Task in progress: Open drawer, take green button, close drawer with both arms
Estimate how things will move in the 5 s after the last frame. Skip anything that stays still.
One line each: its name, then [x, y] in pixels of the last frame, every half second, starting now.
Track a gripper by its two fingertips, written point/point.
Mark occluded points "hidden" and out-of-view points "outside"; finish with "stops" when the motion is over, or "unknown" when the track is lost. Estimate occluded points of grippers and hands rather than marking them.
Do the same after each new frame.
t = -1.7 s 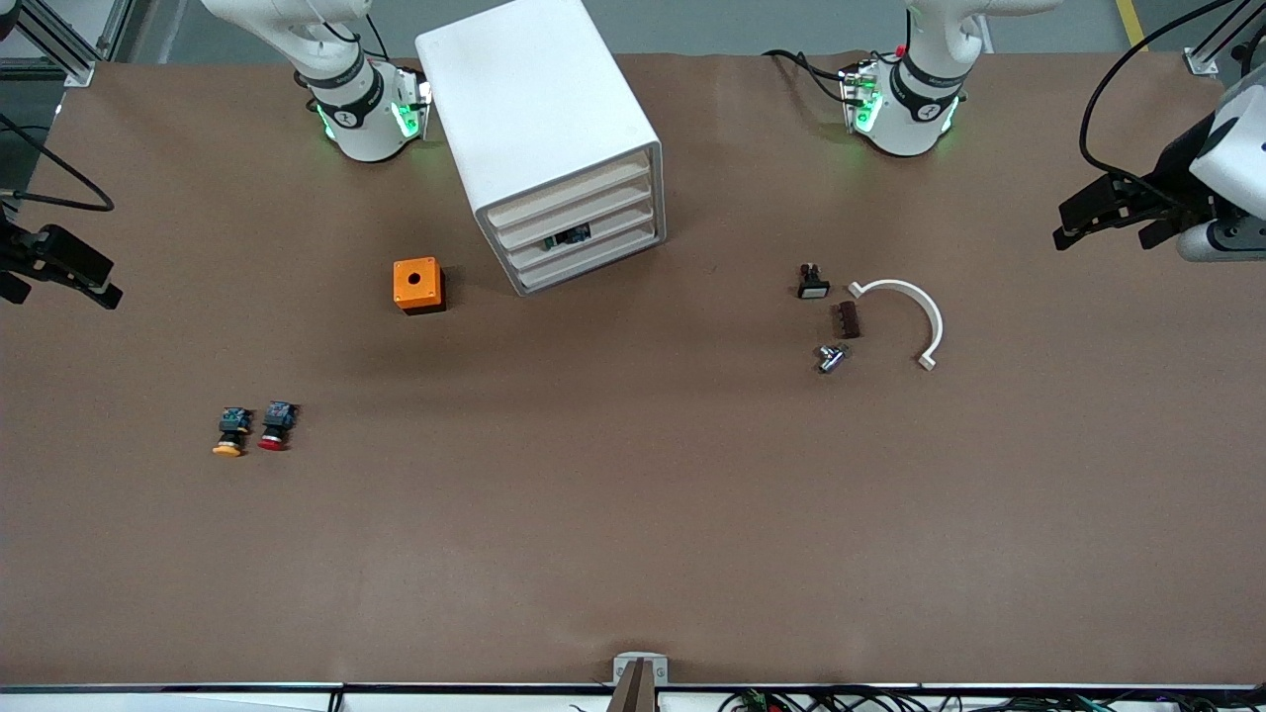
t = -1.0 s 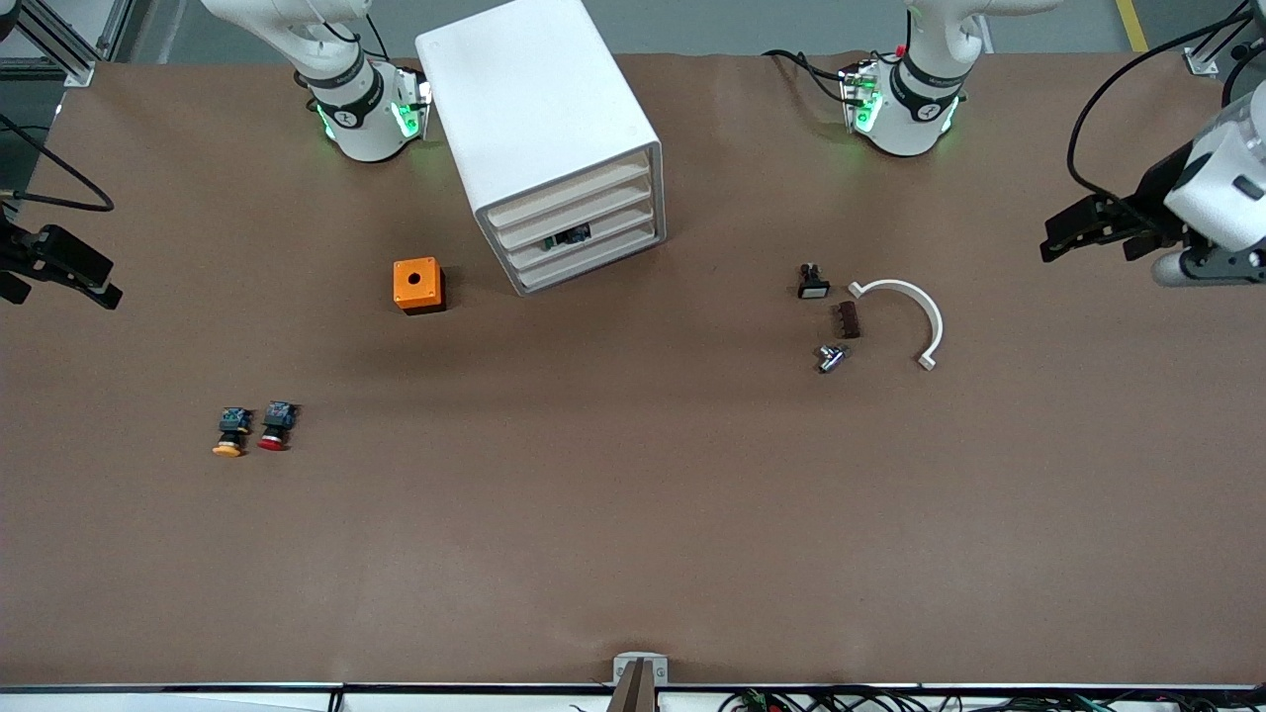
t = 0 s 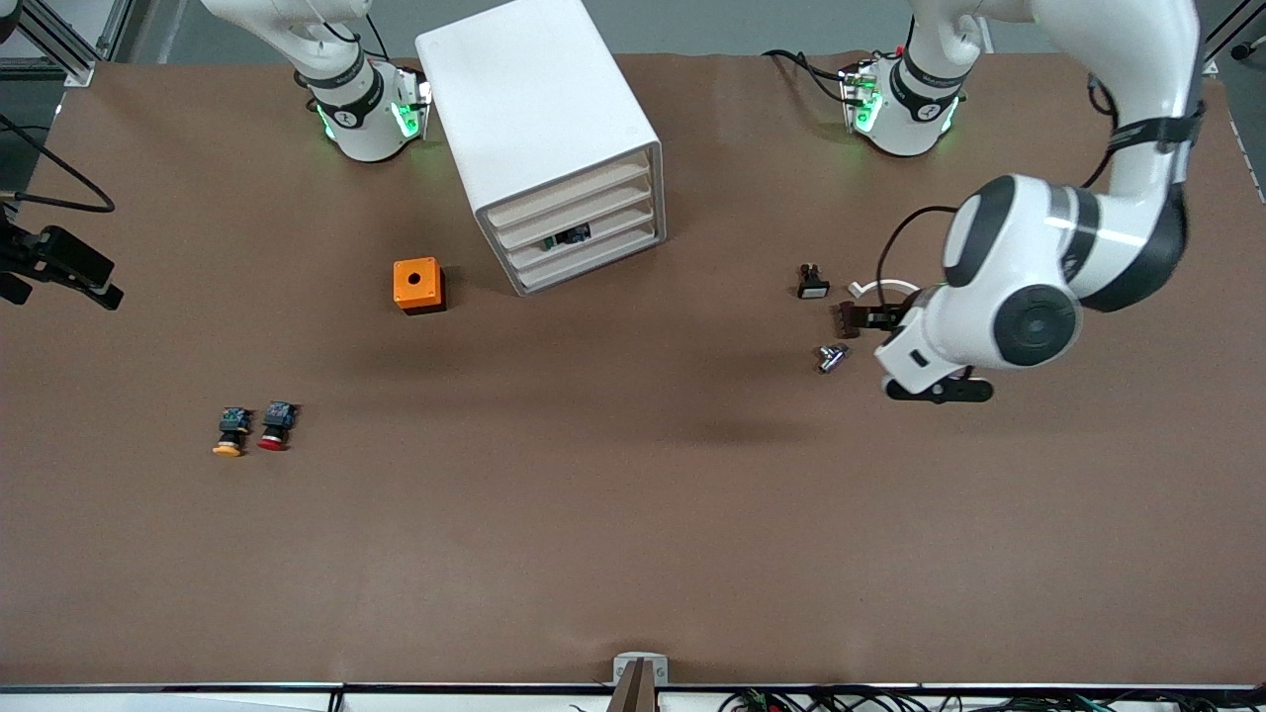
white drawer: [550, 186] [550, 186] [550, 186] [550, 186] [550, 186] [550, 186] [550, 186] [550, 186] [550, 187] [554, 197] [571, 228]
green button: [566, 235] [566, 235] [566, 235] [566, 235] [566, 235] [566, 235] [566, 235] [566, 235] [566, 236] [570, 245] [587, 278]
robot's left gripper: [865, 316]/[927, 317] [790, 320]/[847, 309] [722, 322]/[765, 285] [681, 323]/[699, 274] [658, 300]/[662, 261] [636, 254]/[638, 229] [625, 226]/[626, 205] [620, 202]/[621, 191] [622, 203]/[622, 196] [630, 222]/[630, 217] [646, 252]/[646, 247]

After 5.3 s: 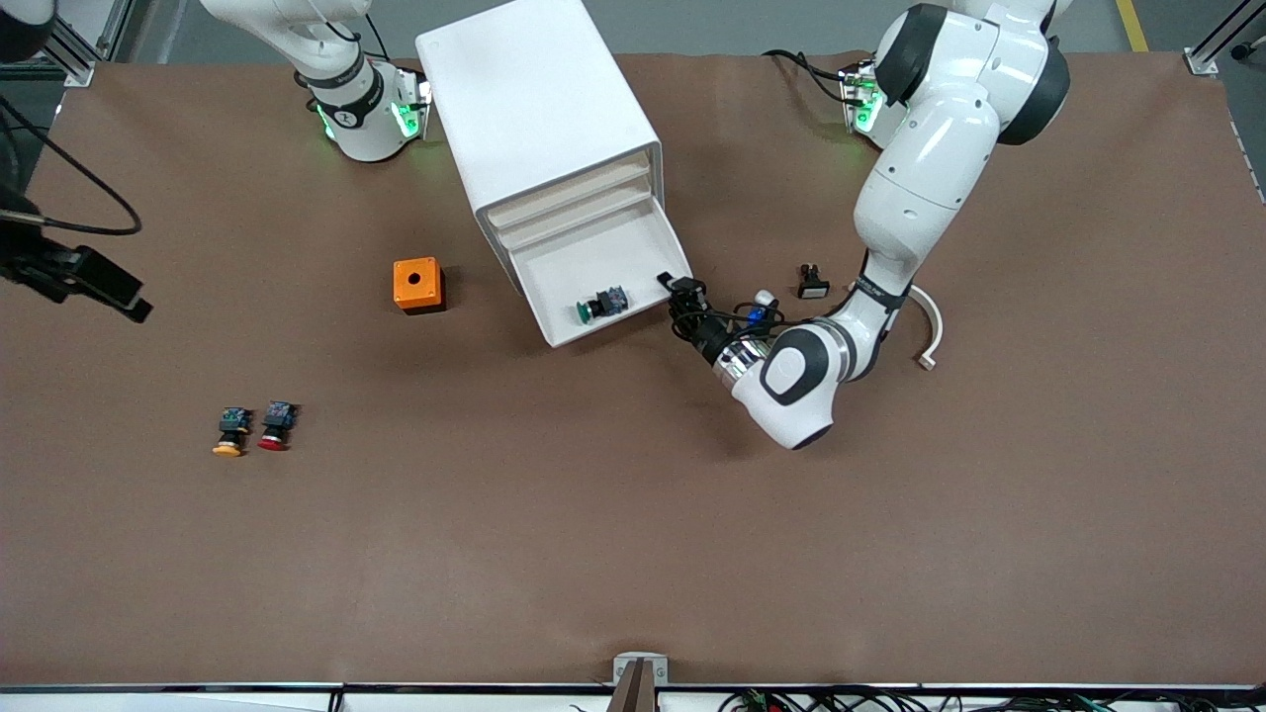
green button: [601, 305] [607, 316] [607, 316] [607, 316] [607, 317] [607, 319] [607, 320] [571, 336] [527, 355] [447, 388] [340, 426]
robot's left gripper: [658, 278]/[658, 273] [663, 295]/[665, 283] [667, 347]/[682, 303] [698, 380]/[728, 332] [719, 401]/[757, 360] [716, 424]/[761, 390] [709, 433]/[756, 402] [705, 433]/[753, 403] [703, 428]/[752, 399] [662, 383]/[712, 362] [631, 348]/[681, 331]
robot's right gripper: [65, 296]/[140, 314] [247, 269]/[300, 312] [415, 265]/[459, 314] [514, 261]/[552, 308] [575, 276]/[607, 319] [596, 289]/[624, 329] [602, 306]/[619, 329] [602, 314]/[615, 332] [544, 336]/[561, 354] [438, 371]/[462, 384] [321, 415]/[350, 418]

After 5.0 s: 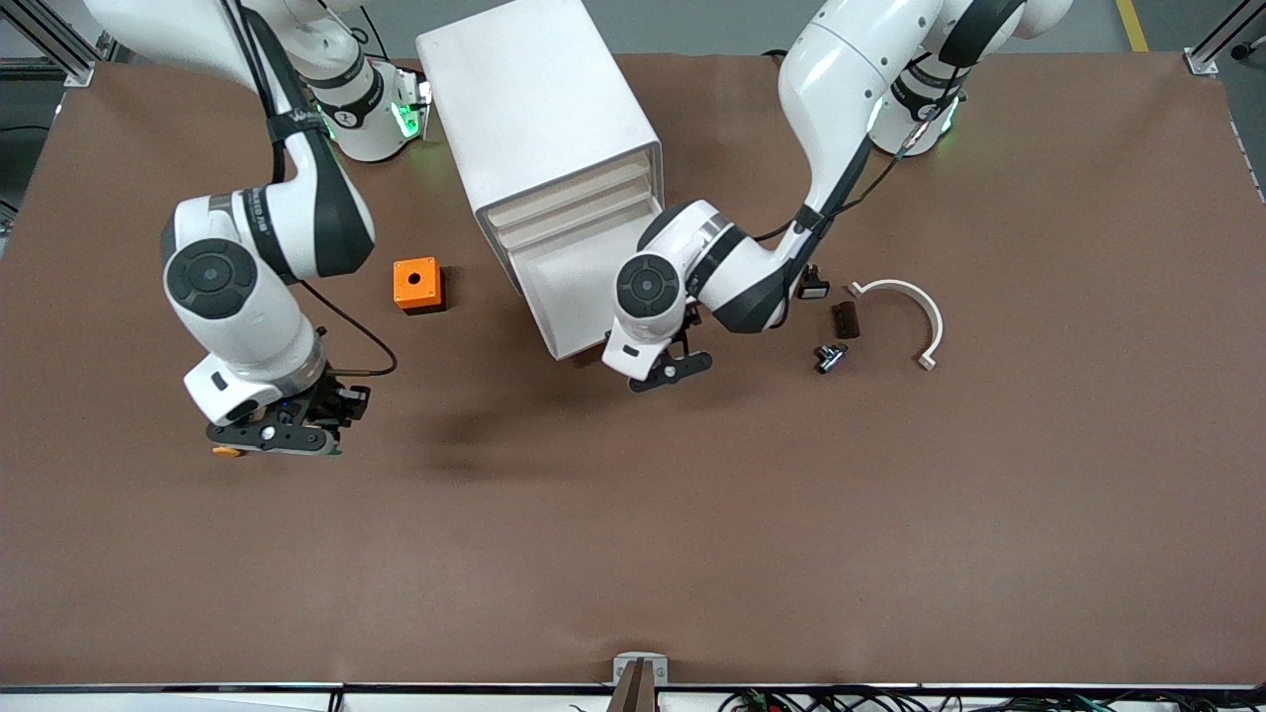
white drawer: [591, 267] [570, 225] [561, 209] [553, 192] stops
green button: [332, 429] [311, 445] [313, 437] [316, 428] stops
robot's left gripper: [628, 345]/[677, 327] [595, 300]/[643, 285] [570, 269]/[617, 253] [564, 257]/[611, 241] [571, 276]/[618, 257] [647, 362]/[692, 336] [731, 409]/[775, 375] [818, 384]/[874, 356] [946, 324]/[1014, 307] [1011, 285]/[1083, 278] [1039, 282]/[1109, 276]
robot's right gripper: [317, 418]/[346, 420] [300, 434]/[326, 436] [306, 422]/[329, 424] [299, 419]/[324, 422] [264, 426]/[316, 434] [221, 424]/[278, 430] [190, 415]/[250, 419] [132, 378]/[199, 382] [63, 310]/[141, 318] [12, 271]/[98, 278] [12, 255]/[99, 261]

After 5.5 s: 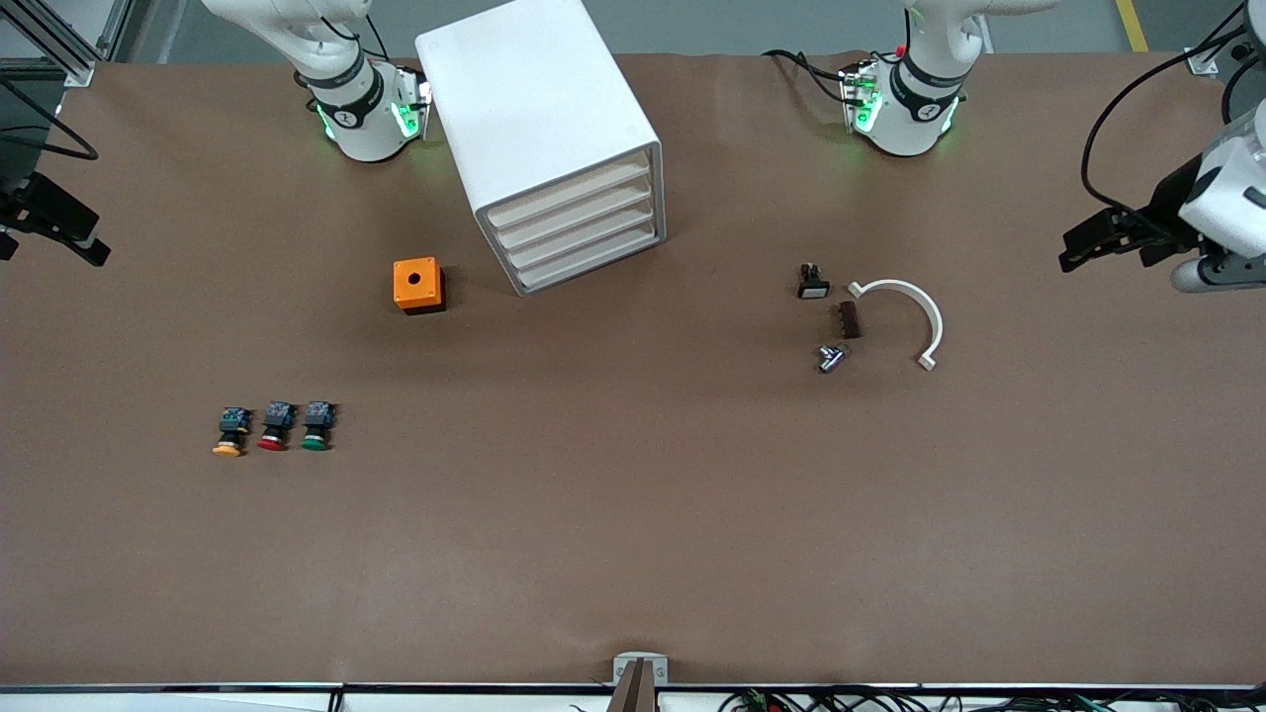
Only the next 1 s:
robot's left gripper: [1063, 266]/[1137, 261] [1076, 247]/[1153, 242] [1077, 234]/[1156, 230]

